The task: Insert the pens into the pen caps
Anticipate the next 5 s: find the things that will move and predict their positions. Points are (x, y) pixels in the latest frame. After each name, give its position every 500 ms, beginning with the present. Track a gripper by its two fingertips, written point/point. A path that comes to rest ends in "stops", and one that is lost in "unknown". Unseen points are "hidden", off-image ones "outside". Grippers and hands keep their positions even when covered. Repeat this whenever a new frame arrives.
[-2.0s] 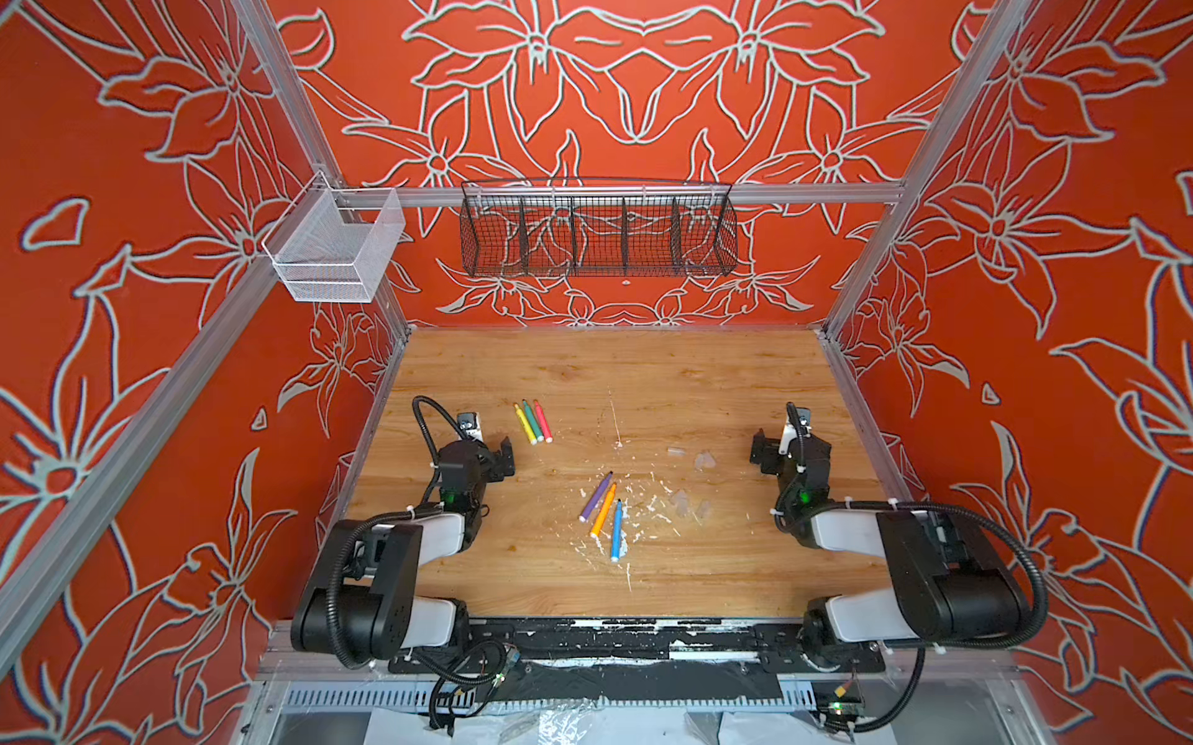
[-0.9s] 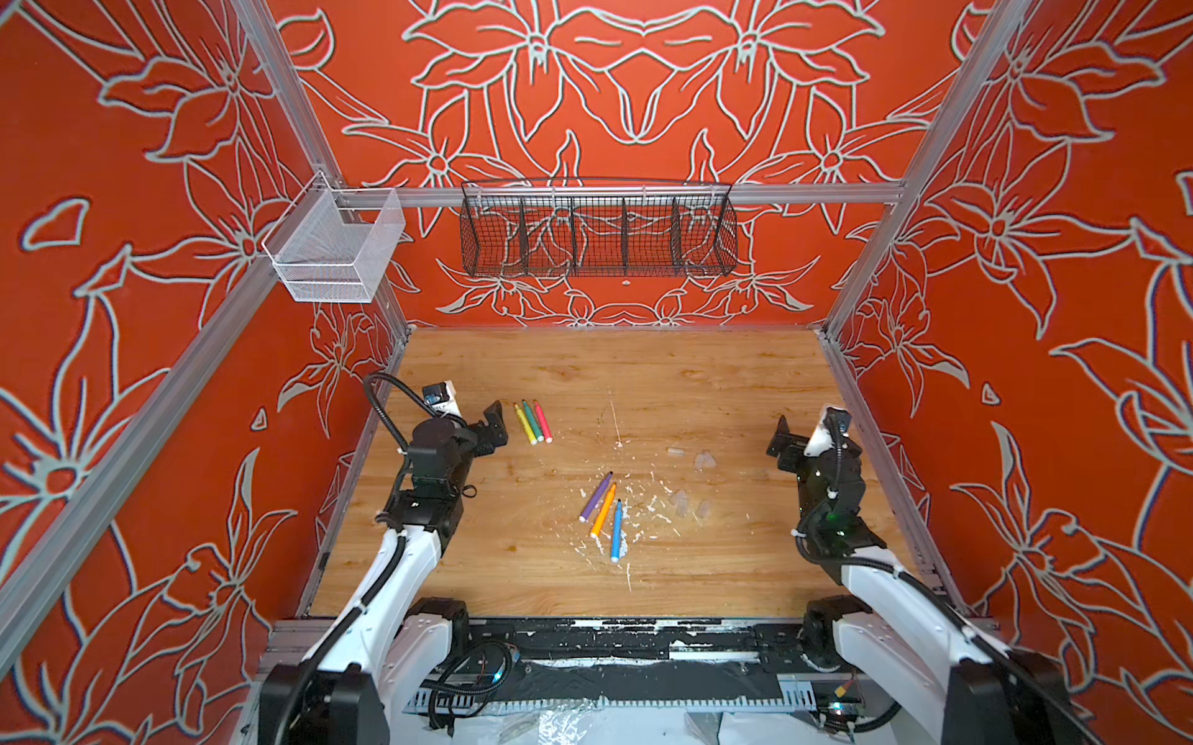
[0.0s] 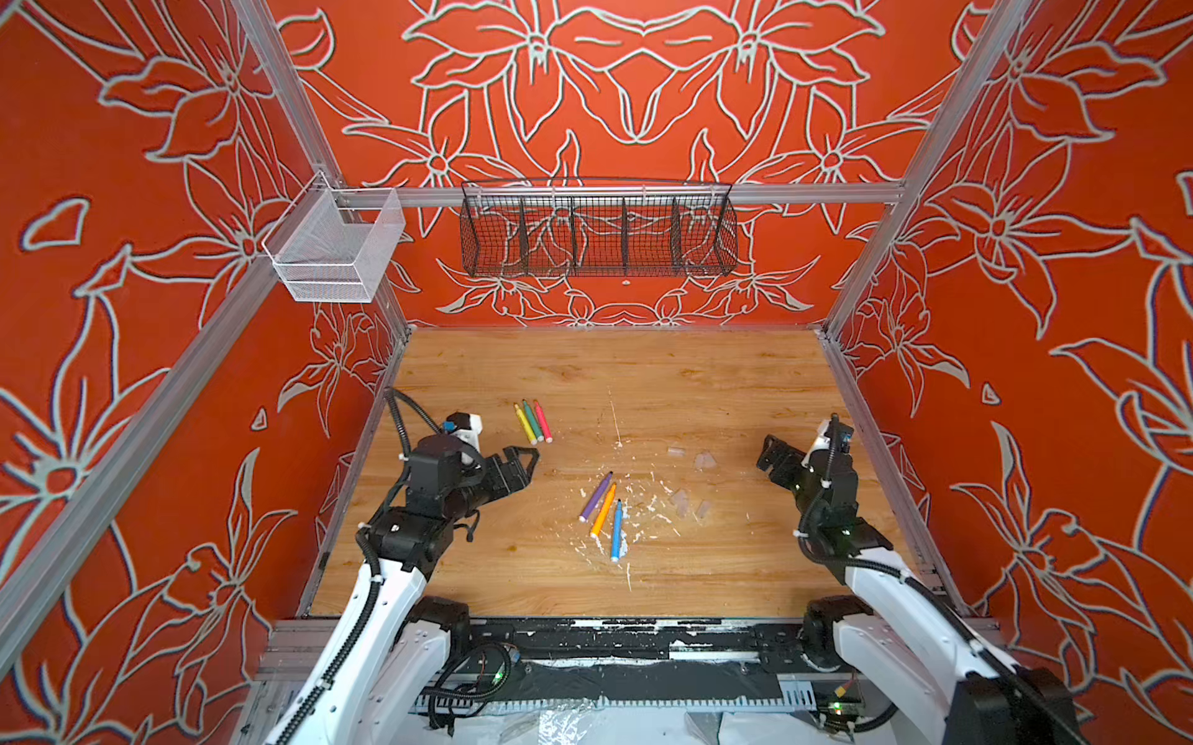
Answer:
blue pen: (617, 531) (617, 531) hidden hidden hidden hidden hidden (671, 415) (658, 427) (661, 434) (664, 442)
robot's left gripper: (502, 467)/(535, 454) (574, 525)/(602, 529) (616, 539)/(633, 543) (606, 547)/(622, 550) (608, 547)/(623, 550) (616, 544)/(623, 545) (659, 495)/(664, 496) (654, 428)/(659, 431) (638, 427)/(642, 430) (651, 442)/(654, 446) (658, 453)/(661, 457)
robot's right gripper: (772, 435)/(813, 454) (759, 429)/(795, 444) (760, 429)/(795, 443) (758, 431)/(793, 445) (758, 431)/(793, 445) (758, 431)/(792, 445) (756, 433)/(791, 447) (749, 425)/(780, 437) (684, 429)/(707, 416) (662, 447)/(675, 425) (668, 438)/(677, 424)

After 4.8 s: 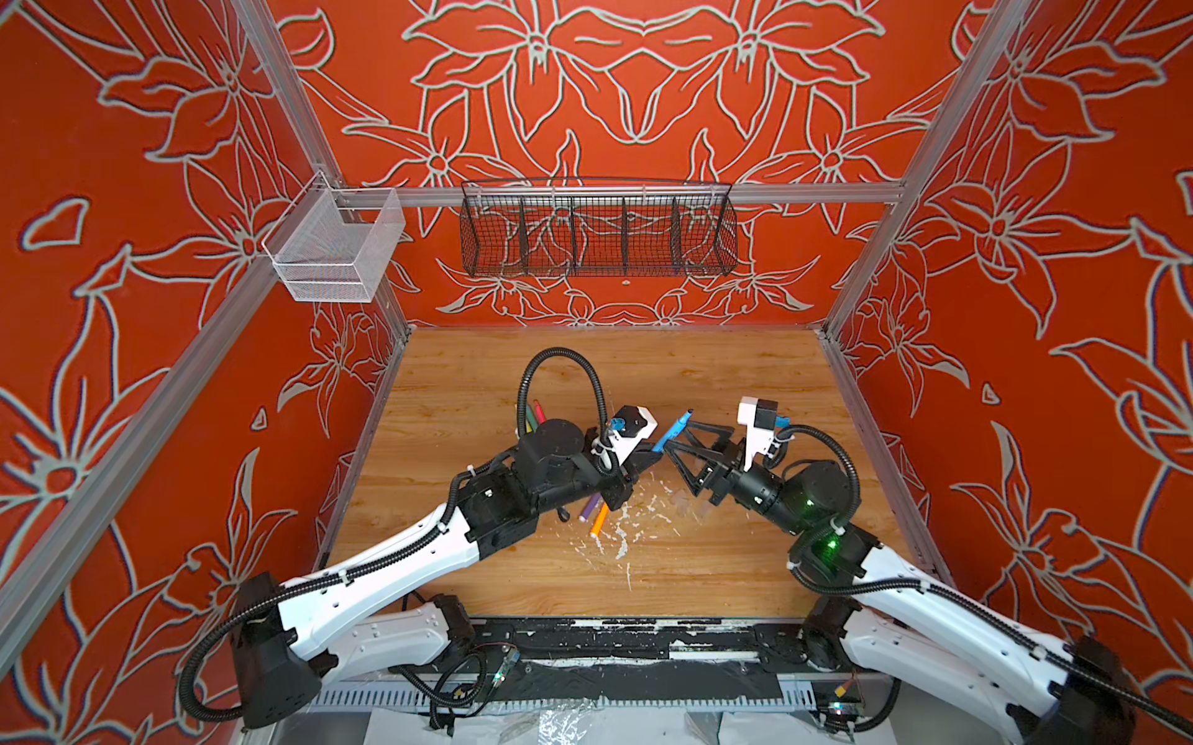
blue pen: (665, 440) (662, 447) (658, 453) (651, 452) (641, 434) (620, 409) (606, 409) (593, 410) stops
robot's left gripper: (656, 450)/(659, 454) (658, 454)/(661, 459) (656, 450)/(665, 467) (655, 450)/(664, 465) (653, 444)/(657, 450) (620, 413)/(626, 416) (610, 416)/(616, 420) (593, 416)/(599, 419) stops
robot's right gripper: (666, 442)/(678, 423) (670, 435)/(678, 423) (668, 427)/(670, 424) (651, 435)/(653, 431) (662, 428)/(675, 418) (695, 455)/(723, 459) (687, 497)/(718, 497) (686, 503)/(714, 503) (699, 514)/(721, 516) (703, 509)/(724, 513) (700, 502)/(710, 505)

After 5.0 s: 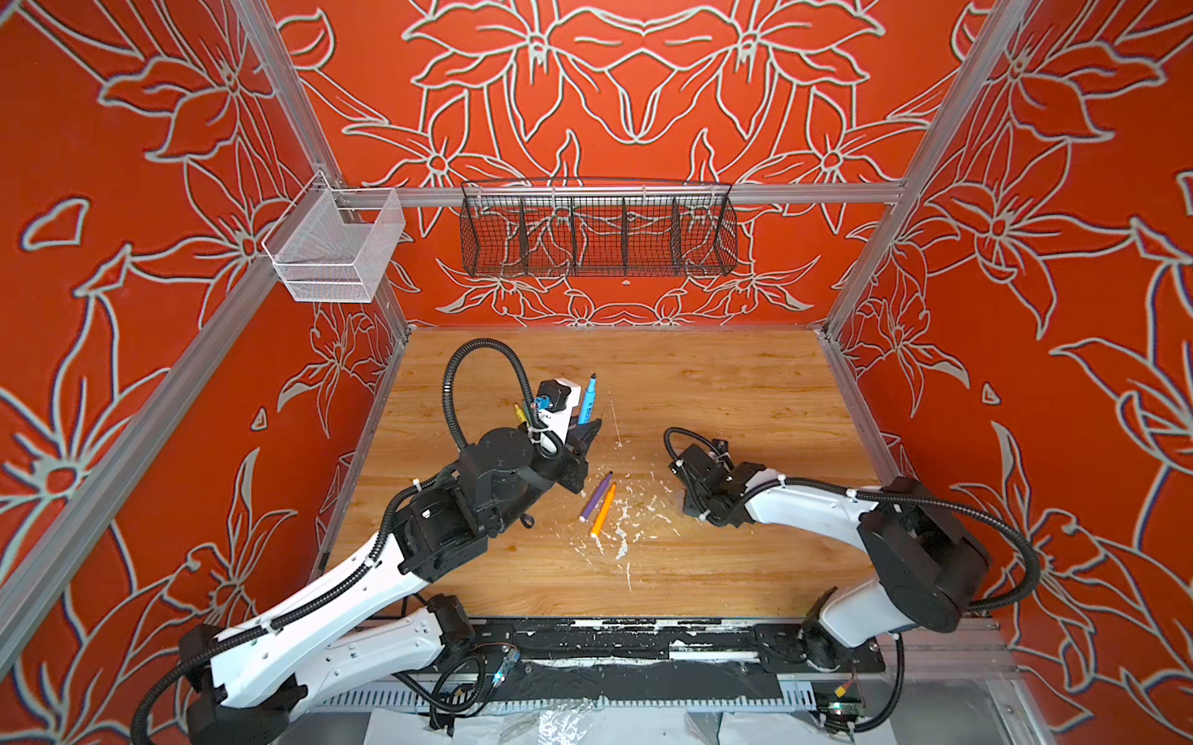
blue pen: (585, 410) (587, 408) (607, 418) (638, 433) (647, 439) (649, 443) (649, 443) (646, 438) (647, 436) (651, 440) (652, 444)
clear pen cap: hidden hidden hidden (718, 391) (695, 394) (666, 397) (664, 400) (658, 402) (660, 403) (665, 410) (667, 415)
robot's left gripper: (591, 418)/(598, 421) (592, 418)/(598, 420) (610, 427)/(616, 430) (648, 452)/(653, 455) (658, 457)/(662, 461) (658, 457)/(663, 461) (658, 456)/(662, 460) (654, 456)/(659, 460) (653, 449)/(658, 453) (659, 458)/(664, 463) (660, 461)/(664, 466)
robot's right gripper: (700, 502)/(710, 505) (711, 506)/(717, 508) (707, 445)/(712, 447) (720, 382)/(724, 382) (670, 372)/(673, 371) (661, 379)/(664, 378) (664, 381)/(667, 380) (656, 396)/(659, 395) (656, 420)/(666, 414) (665, 406)/(676, 399) (657, 399)/(660, 397)

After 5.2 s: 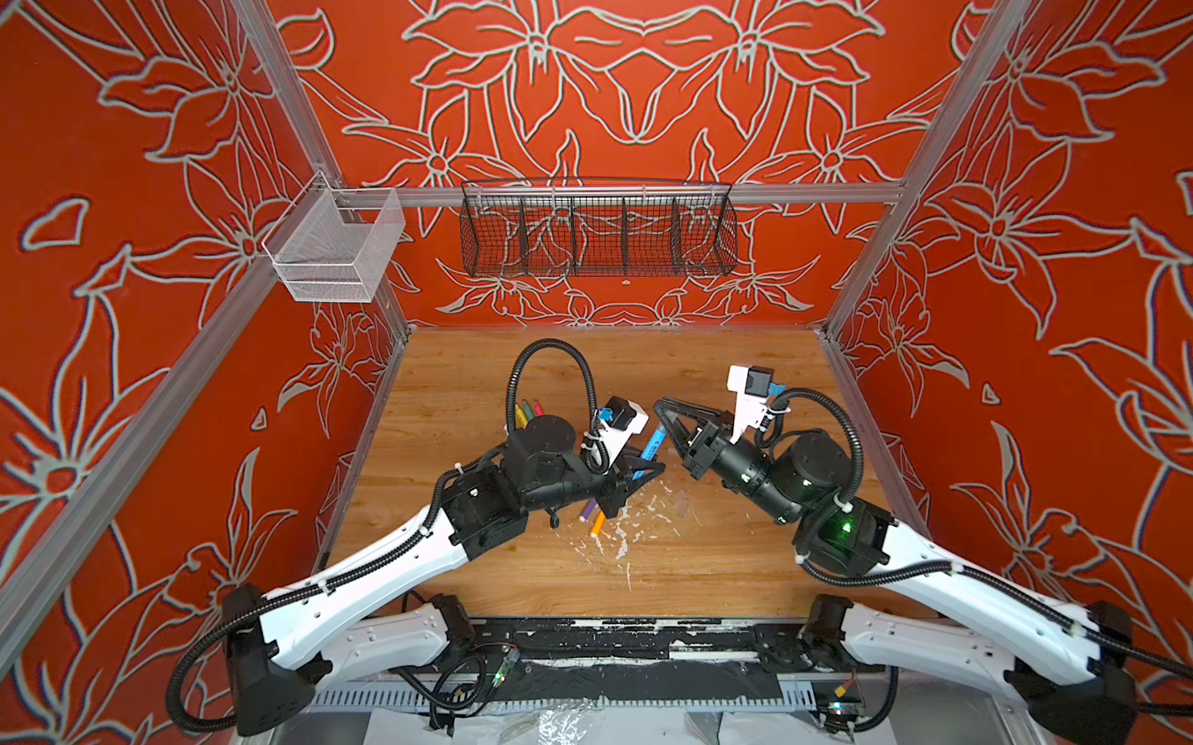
blue pen: (652, 445) (658, 464) (664, 460) (664, 446) (656, 407) (600, 387) hidden hidden hidden (595, 443) (595, 443)
clear pen cap: (667, 415) (675, 440) (684, 438) (686, 420) (672, 379) (604, 363) hidden hidden hidden (598, 427) (598, 427)
robot's left gripper: (658, 462)/(662, 467) (659, 471)/(663, 476) (660, 463)/(664, 469) (666, 458)/(670, 464) (657, 413)/(662, 417) (600, 409)/(606, 410) (598, 424)/(603, 425) (591, 440)/(596, 441) (587, 443)/(600, 446) (558, 450)/(580, 454) (592, 496)/(604, 501)
robot's right gripper: (655, 402)/(658, 400) (666, 423)/(669, 422) (670, 428)/(672, 427) (676, 420)/(678, 418) (676, 454)/(691, 449) (705, 411)/(757, 411) (677, 437)/(725, 433) (667, 441)/(713, 437) stops

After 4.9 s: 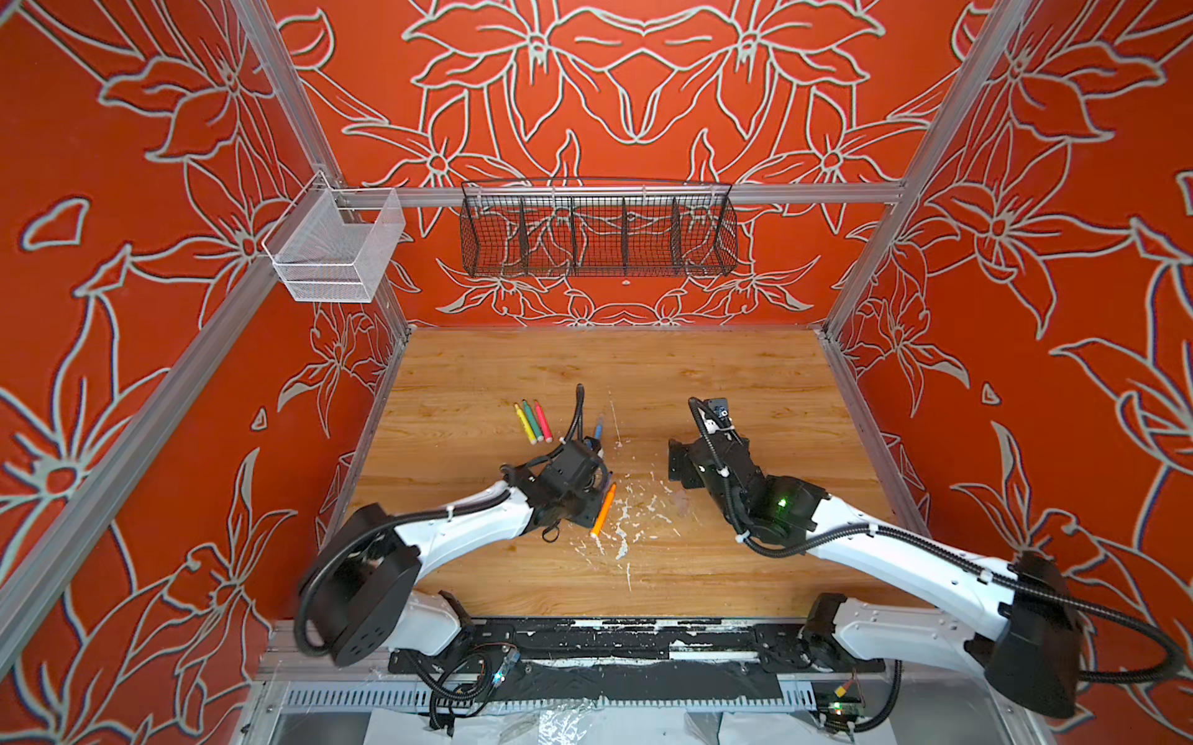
orange pen: (604, 510) (600, 510) (600, 510) (600, 510) (598, 510) (613, 487) (627, 465) (642, 469) (654, 479) stops
robot's left gripper: (583, 499)/(596, 504) (590, 501)/(602, 507) (592, 506)/(604, 511) (591, 508)/(602, 514) (591, 514)/(598, 518) (612, 490)/(616, 492) (621, 477)/(624, 479) (638, 474)/(642, 476) (653, 485)/(656, 488) (653, 487)/(663, 496) (650, 483)/(669, 501)
robot's right gripper: (670, 439)/(716, 437) (668, 443)/(713, 440) (668, 443)/(712, 440) (672, 438)/(718, 435) (675, 435)/(721, 433) (684, 432)/(730, 435) (669, 441)/(706, 445) (649, 452)/(673, 446) (643, 453)/(659, 450) (644, 456)/(648, 456) (635, 456)/(637, 455)

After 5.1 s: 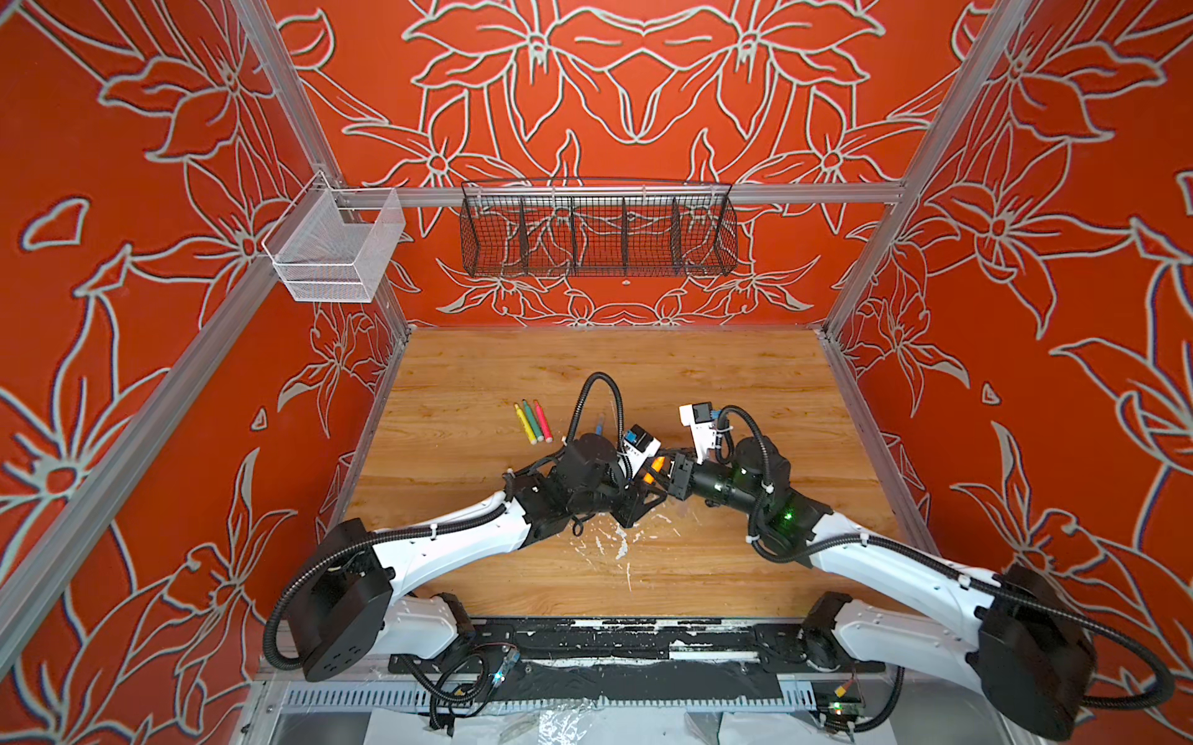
orange pen: (651, 475) (638, 469) (592, 454) (589, 453) (591, 454) (591, 454) (593, 453) (602, 456) (624, 462) (646, 471) (657, 475)
robot's left gripper: (654, 488)/(665, 497) (647, 485)/(651, 488) (602, 463)/(607, 465) (603, 462)/(608, 465) (604, 465)/(608, 467) (605, 466)/(609, 468) (607, 466)/(612, 468) (616, 470)/(621, 472) (639, 477)/(643, 480) (660, 492)/(664, 495) (668, 496)/(671, 499)
robot's right gripper: (634, 457)/(637, 456) (652, 451)/(672, 450) (685, 442)/(719, 451) (699, 461)/(727, 469) (692, 462)/(712, 468) (686, 460)/(704, 465) (692, 460)/(701, 463) (692, 461)/(697, 462) (701, 438)/(707, 439) (714, 430)/(718, 430) (702, 426)/(704, 426)

